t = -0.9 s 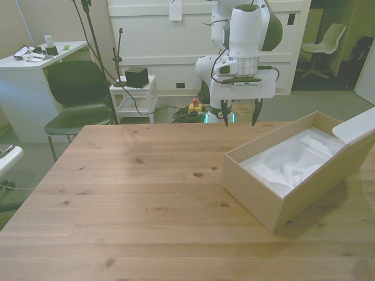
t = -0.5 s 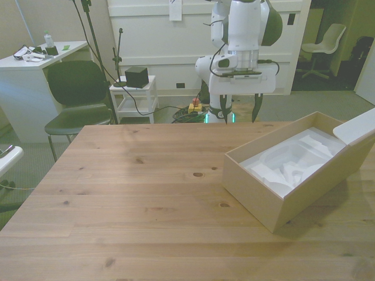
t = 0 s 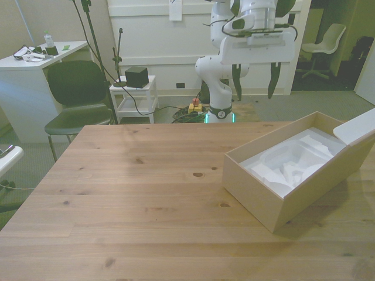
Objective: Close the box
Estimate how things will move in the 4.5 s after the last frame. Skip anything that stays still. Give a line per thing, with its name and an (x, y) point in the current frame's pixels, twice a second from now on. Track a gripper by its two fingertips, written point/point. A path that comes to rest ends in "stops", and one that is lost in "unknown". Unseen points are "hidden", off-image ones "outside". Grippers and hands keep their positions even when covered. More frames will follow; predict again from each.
gripper: (241, 99)/(268, 97) (269, 78)/(297, 77) (318, 61)/(345, 62) (363, 62)/outside outside outside outside outside outside (335, 118)/(359, 117)

